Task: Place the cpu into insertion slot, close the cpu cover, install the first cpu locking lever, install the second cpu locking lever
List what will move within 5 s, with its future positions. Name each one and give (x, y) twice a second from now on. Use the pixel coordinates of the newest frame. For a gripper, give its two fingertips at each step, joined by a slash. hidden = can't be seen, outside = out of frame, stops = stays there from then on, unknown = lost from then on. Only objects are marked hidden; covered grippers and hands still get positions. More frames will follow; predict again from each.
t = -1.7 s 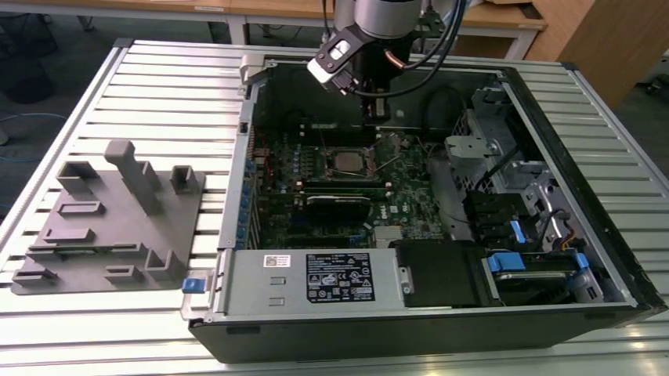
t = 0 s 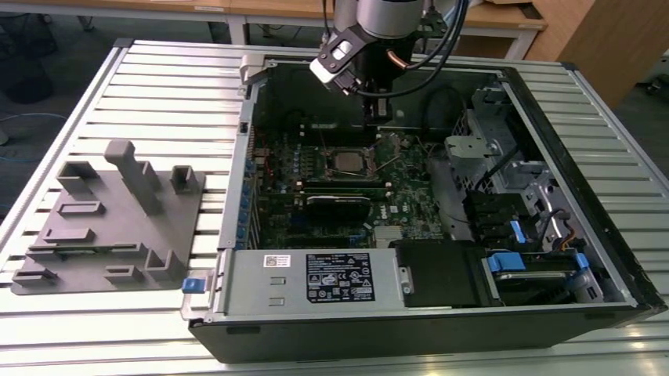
gripper: (368, 142)/(368, 142) (369, 142)/(369, 142) (373, 142)/(373, 142) (378, 142)/(378, 142) (378, 142)/(378, 142) (379, 142)/(379, 142) (381, 142)/(381, 142) (383, 142)/(383, 142) (383, 142)/(383, 142) (384, 142)/(384, 142) (389, 142)/(389, 142)

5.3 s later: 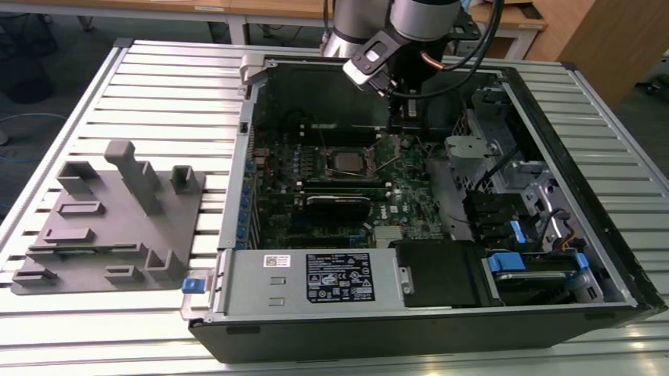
gripper: (392, 142)/(392, 142) (399, 142)/(399, 142) (401, 142)/(401, 142) (402, 142)/(402, 142) (403, 142)/(403, 142) stops

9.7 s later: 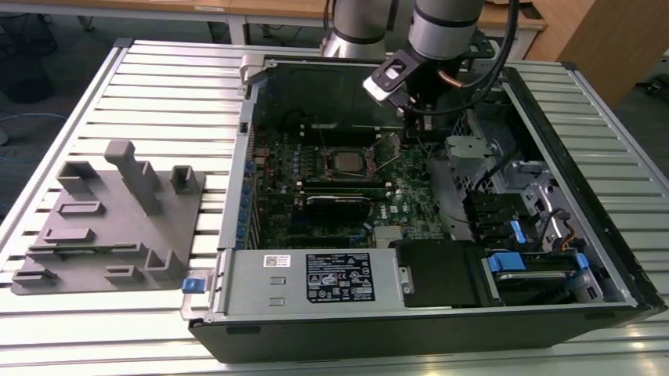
metal cpu socket cover: (385, 148) (385, 148) (385, 148) (384, 148) (383, 147) (377, 146) (371, 145) (364, 146) (356, 153) (349, 160) (349, 160)
gripper: (405, 151)/(405, 151) (405, 152)/(405, 151) (405, 152)/(405, 152) (405, 152)/(404, 152) (402, 152)/(402, 152) (397, 152)/(397, 152) (391, 152)/(391, 151) (383, 152)/(383, 151) (375, 152)/(375, 151) (369, 152)/(369, 151) (369, 152)/(369, 151)

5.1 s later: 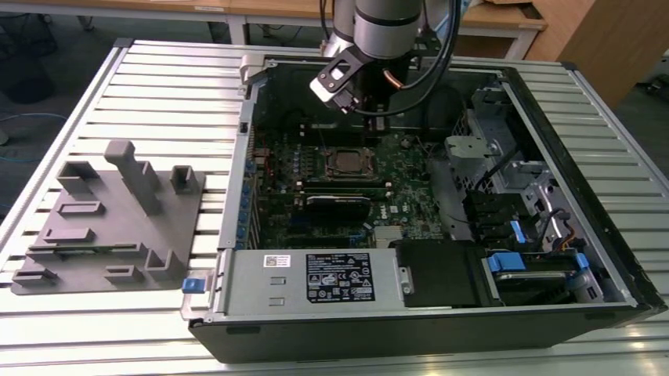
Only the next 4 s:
gripper: (369, 152)/(369, 151) (366, 152)/(366, 152) (364, 153)/(364, 153) (362, 153)/(362, 153) (355, 155)/(355, 155) (353, 159)/(353, 159) stops

